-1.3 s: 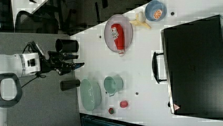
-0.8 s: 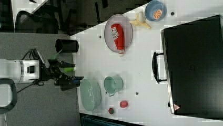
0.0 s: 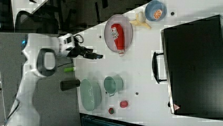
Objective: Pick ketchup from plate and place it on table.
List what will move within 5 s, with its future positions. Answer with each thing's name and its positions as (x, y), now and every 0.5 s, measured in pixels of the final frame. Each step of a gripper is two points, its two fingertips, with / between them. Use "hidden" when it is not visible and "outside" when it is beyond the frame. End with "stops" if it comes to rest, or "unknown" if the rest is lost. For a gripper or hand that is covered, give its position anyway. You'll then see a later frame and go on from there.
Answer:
red ketchup bottle: (118, 38) (118, 38) (118, 38) (118, 38) (118, 37) (117, 35) (103, 34) (90, 33) (98, 46) (119, 67) (132, 75)
black robot gripper: (93, 50)/(103, 56) (102, 45)/(110, 50) (110, 40)/(116, 43) (117, 37)/(122, 39) (120, 38)/(125, 40) (120, 37)/(124, 38) (106, 36)/(111, 38) (93, 36)/(99, 37) (101, 49)/(106, 51) (120, 69)/(126, 72) (129, 77)/(135, 79)

